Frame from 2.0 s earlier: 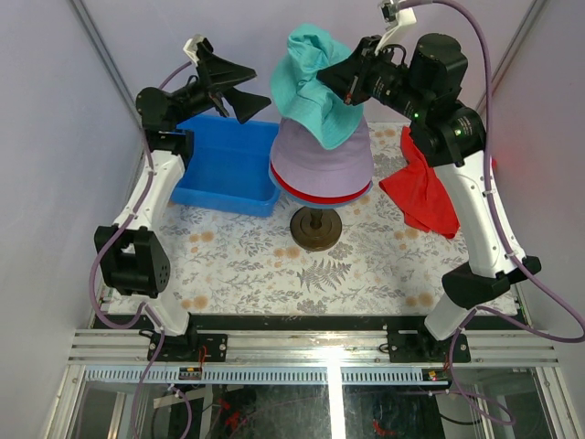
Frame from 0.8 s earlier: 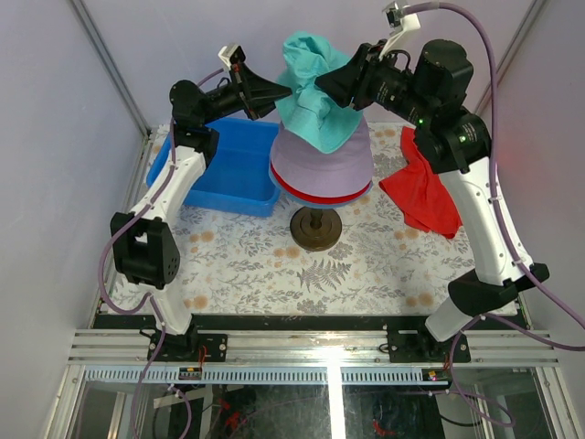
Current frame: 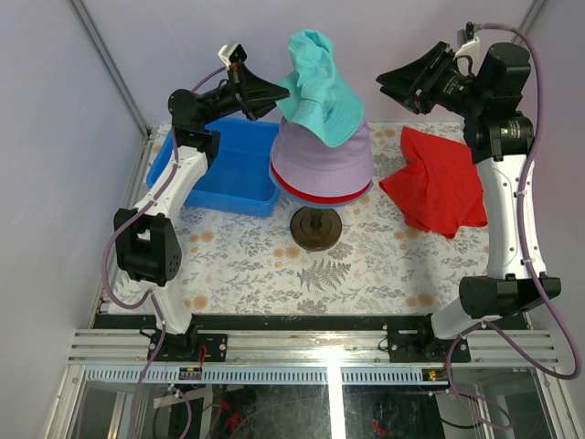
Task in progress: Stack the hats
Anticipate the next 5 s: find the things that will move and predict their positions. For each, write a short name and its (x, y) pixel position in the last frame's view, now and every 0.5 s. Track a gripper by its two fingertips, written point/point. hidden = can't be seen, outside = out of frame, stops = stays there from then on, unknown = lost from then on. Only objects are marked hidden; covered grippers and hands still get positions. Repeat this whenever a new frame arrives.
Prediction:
teal bucket hat: (319, 91) (319, 91) (320, 92) (322, 92) (326, 96) (324, 114) (326, 124) (327, 124) (327, 124) (327, 124) (324, 132)
robot's left gripper: (289, 91)/(289, 90) (289, 89)/(288, 89) (290, 90)/(289, 90) (291, 92)/(291, 92) (286, 94)/(286, 93) (281, 119)/(280, 119) (281, 138)/(280, 138) (282, 133)/(279, 129) (282, 128)/(279, 125) (284, 123)/(284, 123) (281, 138)/(281, 138)
robot's right gripper: (378, 77)/(382, 86) (367, 98)/(370, 111) (361, 92)/(362, 106) (357, 98)/(357, 98) (377, 84)/(377, 84) (375, 115)/(375, 115) (375, 133)/(375, 133) (375, 136)/(375, 136) (376, 134)/(376, 134) (373, 135)/(373, 135) (372, 138)/(372, 138)

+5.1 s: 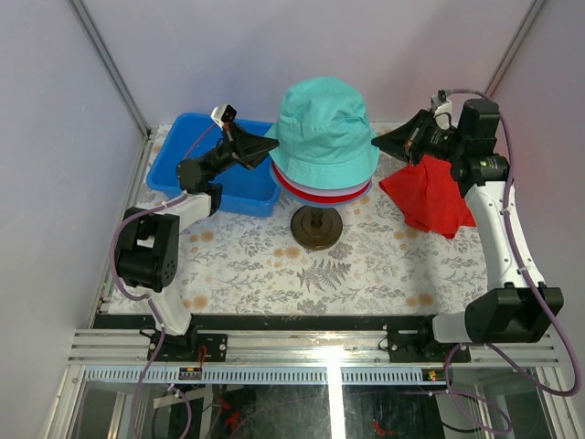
robot's left gripper: (280, 142)/(280, 142) (281, 146)/(281, 146) (285, 130)/(285, 130) (289, 117)/(289, 117) (285, 128)/(283, 126) (245, 120)/(243, 117) (253, 139)/(252, 135) (273, 153)/(274, 148) (274, 150)/(275, 146) (277, 152)/(278, 146) (283, 152)/(284, 146)
robot's right gripper: (372, 143)/(372, 143) (373, 153)/(373, 153) (370, 158)/(370, 158) (353, 171)/(353, 171) (352, 196)/(355, 199) (385, 179)/(392, 185) (378, 126)/(382, 134) (371, 116)/(373, 124) (361, 118)/(361, 119) (361, 124)/(361, 124) (360, 124)/(360, 124)

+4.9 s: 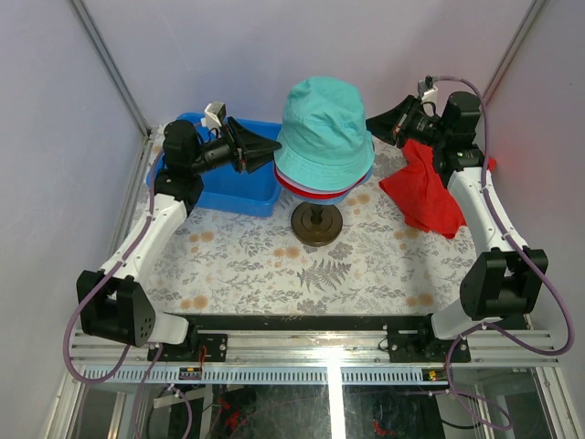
blue plastic bin: (220, 164) (220, 164) (220, 164) (220, 164) (220, 164) (220, 164) (221, 163) (225, 156) (241, 141) stops
robot's left gripper: (283, 153)/(283, 146) (284, 151)/(284, 151) (282, 158)/(282, 158) (287, 155)/(287, 154) (282, 156)/(282, 150) (253, 149)/(255, 143) (214, 226)/(233, 206) (205, 229)/(226, 211) (210, 198)/(230, 181) (174, 208)/(200, 192) (157, 236)/(188, 228)
robot's right gripper: (360, 124)/(360, 124) (359, 126)/(359, 126) (360, 136)/(360, 136) (359, 133)/(359, 133) (358, 130)/(362, 137) (363, 131)/(369, 138) (386, 157)/(407, 173) (391, 186)/(416, 200) (395, 200)/(422, 213) (393, 191)/(421, 202) (385, 186)/(409, 199)

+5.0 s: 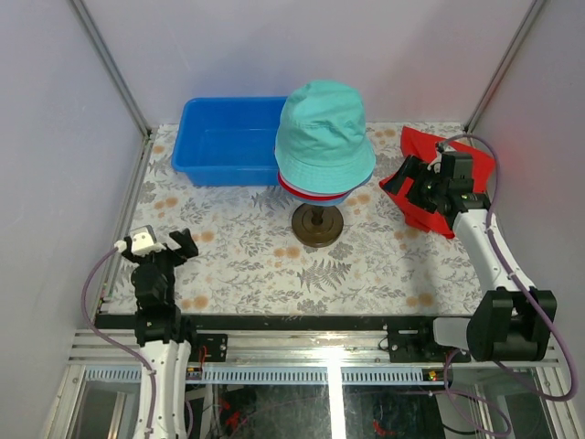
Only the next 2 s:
robot's left gripper: (159, 238)/(190, 229) (171, 237)/(201, 233) stops
robot's right gripper: (385, 186)/(409, 198) (391, 195)/(416, 207) (395, 239)/(424, 239) (409, 245)/(440, 248) (415, 238)/(448, 242)

